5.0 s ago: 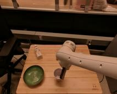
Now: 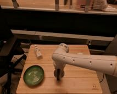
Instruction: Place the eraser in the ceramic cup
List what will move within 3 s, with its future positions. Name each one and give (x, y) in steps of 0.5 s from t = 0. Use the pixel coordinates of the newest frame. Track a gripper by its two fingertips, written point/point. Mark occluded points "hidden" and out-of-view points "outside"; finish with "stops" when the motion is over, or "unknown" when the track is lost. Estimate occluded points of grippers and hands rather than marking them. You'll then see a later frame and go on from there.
robot's right gripper: (59, 70)/(59, 69) (59, 69)/(59, 69) (59, 69)/(58, 69) (59, 69)/(58, 69) (60, 69)/(58, 69) (63, 69)/(53, 69) (65, 69)/(51, 69)

